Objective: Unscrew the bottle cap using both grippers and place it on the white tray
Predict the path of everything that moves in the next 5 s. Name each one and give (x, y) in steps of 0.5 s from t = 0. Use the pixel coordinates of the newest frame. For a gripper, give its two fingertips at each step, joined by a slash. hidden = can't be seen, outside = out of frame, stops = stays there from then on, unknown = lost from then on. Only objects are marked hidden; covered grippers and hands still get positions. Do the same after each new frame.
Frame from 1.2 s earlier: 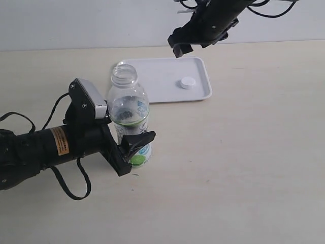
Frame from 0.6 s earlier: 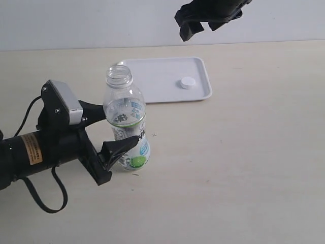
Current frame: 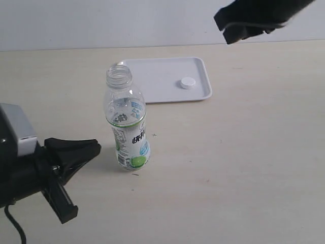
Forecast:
robot's left gripper: (99, 142)/(102, 147) (36, 115)/(36, 115) outside outside outside outside stops
robot's right gripper: (225, 42)/(238, 38) (306, 63)/(306, 63) outside outside outside outside outside outside outside outside outside

